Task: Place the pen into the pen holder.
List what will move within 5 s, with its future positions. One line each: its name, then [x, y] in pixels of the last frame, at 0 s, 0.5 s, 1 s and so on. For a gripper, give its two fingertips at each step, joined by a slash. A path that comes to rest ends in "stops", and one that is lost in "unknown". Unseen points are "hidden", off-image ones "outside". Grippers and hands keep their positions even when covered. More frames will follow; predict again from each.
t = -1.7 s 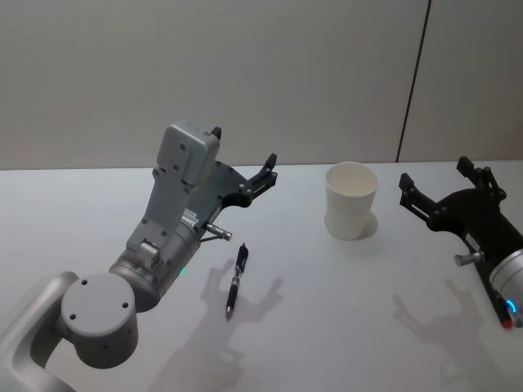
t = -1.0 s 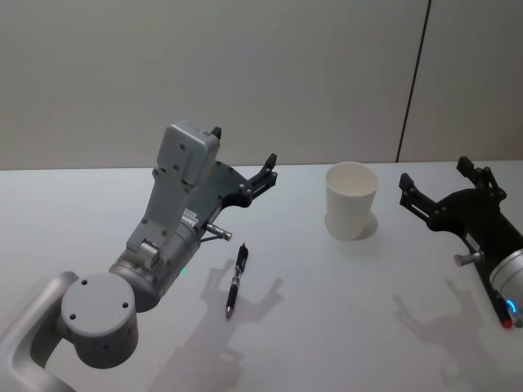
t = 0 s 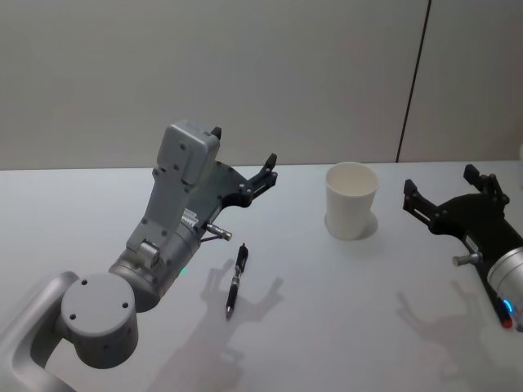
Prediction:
robot's right gripper: [406, 188]/[464, 172] [415, 194]/[473, 180] [423, 203]/[479, 191] [435, 220]/[489, 210] [452, 231]/[505, 223] [455, 233]/[508, 226] [451, 237]/[501, 231] [450, 243]/[500, 237] [450, 247]/[500, 243] [450, 251]/[494, 248] [458, 256]/[482, 255]

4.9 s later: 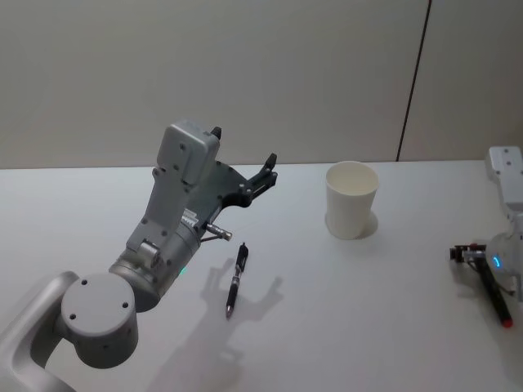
black marker with red ends: [490, 285] [485, 281] [479, 277] [466, 239] [454, 202] [441, 164] [418, 131] [393, 114] [375, 114] [364, 119] [358, 127]
robot's right gripper: [457, 255]/[484, 254] [466, 257]/[474, 257] [463, 246]/[472, 246] [457, 209]/[466, 209] [446, 167]/[455, 167] [429, 123]/[438, 123] [407, 88]/[416, 86] [383, 75]/[392, 74] [365, 76]/[374, 74] [355, 81]/[363, 79] [350, 90]/[358, 88]

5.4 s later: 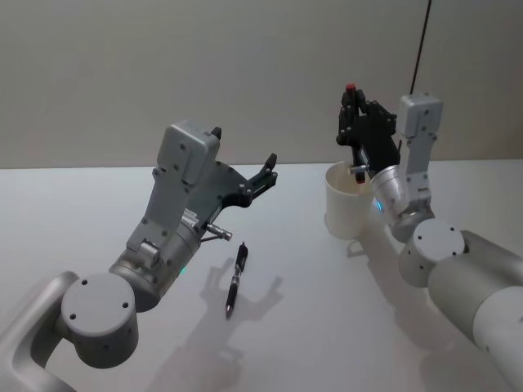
black marker with red ends: [355, 134] [347, 174] [348, 193] [346, 189] stops
robot's right gripper: [346, 97]/[355, 95] [339, 105]/[357, 101] [330, 110]/[370, 101] [334, 107]/[382, 97] [356, 105]/[403, 97] [385, 113]/[434, 104] [414, 127]/[465, 117] [435, 152]/[487, 141] [454, 176]/[507, 164] [468, 191]/[521, 177] [471, 194]/outside

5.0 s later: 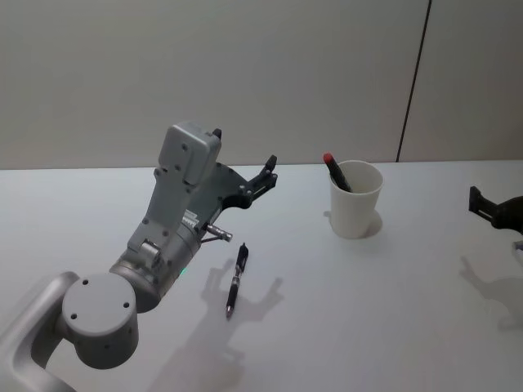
robot's left gripper: [217, 140]/[269, 166] [213, 145]/[265, 171] [192, 171]/[245, 190] [187, 200]/[239, 218] [189, 224]/[239, 240] [196, 246]/[245, 261] [204, 264]/[251, 278] [207, 275]/[252, 290] [205, 282]/[250, 297] [205, 286]/[249, 302] [210, 290]/[241, 301]

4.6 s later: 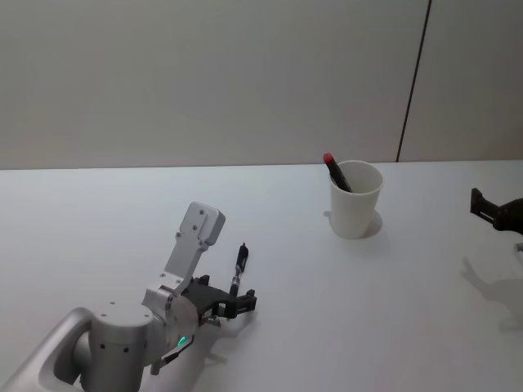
black and silver ballpoint pen: [236, 280] [234, 280] [232, 279] [229, 273] [228, 246] [227, 219] [235, 188] [269, 156] [310, 151] [337, 162] [364, 173]
robot's left gripper: [205, 287]/[248, 302] [212, 291]/[238, 300] [218, 295]/[228, 298] [218, 295]/[225, 298] [213, 273]/[219, 276] [209, 243]/[216, 246] [222, 206]/[229, 210] [250, 179]/[257, 184] [288, 173]/[294, 180] [329, 182]/[335, 189] [349, 191]/[354, 199]

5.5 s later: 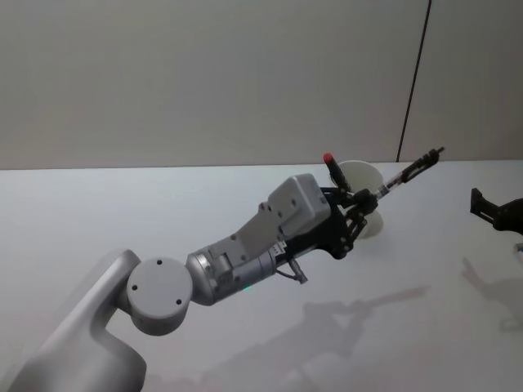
black and silver ballpoint pen: [391, 184] [409, 193] [421, 198] [424, 200] stops
robot's left gripper: [364, 199]/[369, 207] [382, 208]/[387, 216] [392, 213]/[396, 221] [394, 214]/[399, 223] stops
robot's right gripper: [473, 196]/outside [473, 196]/outside [473, 196]/outside [471, 196]/outside [475, 198]/outside [481, 211]/outside [483, 225]/[521, 214] [477, 238]/[505, 232] [470, 234]/[490, 233] [459, 215]/[478, 220] [449, 198]/[468, 207]

